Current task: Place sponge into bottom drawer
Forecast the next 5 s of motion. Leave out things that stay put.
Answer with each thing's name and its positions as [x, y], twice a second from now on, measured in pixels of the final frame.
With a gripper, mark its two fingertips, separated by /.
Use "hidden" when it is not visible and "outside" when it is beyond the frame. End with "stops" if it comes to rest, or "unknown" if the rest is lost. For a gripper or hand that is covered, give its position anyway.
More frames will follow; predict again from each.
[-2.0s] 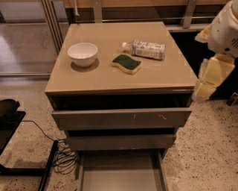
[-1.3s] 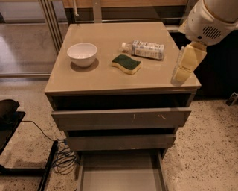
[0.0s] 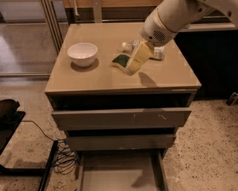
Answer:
green and yellow sponge: [127, 64] [127, 64] [127, 64] [127, 64] [127, 64] [126, 64] [123, 67] [119, 69] [118, 70] [119, 70] [121, 71]
robot gripper: [129, 73]/[141, 33] [125, 76]/[139, 40] [120, 75]/[135, 44] [118, 73]/[134, 44] [116, 76]/[132, 49] [113, 79]/[129, 53] [114, 76]/[126, 59] [115, 74]/[124, 63] [115, 74]/[123, 64] [116, 74]/[124, 64] [118, 75]/[127, 64]

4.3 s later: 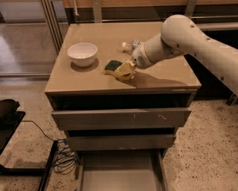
green and yellow sponge: [118, 70] [120, 71] [125, 72] [135, 86] [136, 113] [134, 135] [131, 140] [125, 152] [127, 159] [128, 164] [124, 168]
robot gripper: [115, 74]/[123, 64] [117, 75]/[126, 64] [123, 76]/[131, 64] [133, 92]/[141, 76] [134, 120]/[142, 104] [131, 142]/[139, 126] [128, 145]/[136, 131] [123, 157]/[130, 144] [124, 164]/[132, 152] [126, 170]/[133, 158] [121, 175]/[128, 163]

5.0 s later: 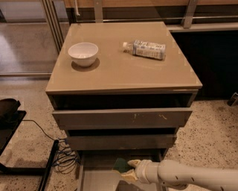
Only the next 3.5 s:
green and yellow sponge: [124, 168] [124, 170] [125, 171] [127, 172] [128, 173] [126, 176] stops
robot gripper: [121, 175]/[128, 163] [120, 176]/[127, 165] [121, 177]/[128, 166] [123, 178]/[130, 167] [125, 178]/[131, 168] [123, 181]/[129, 170] stops

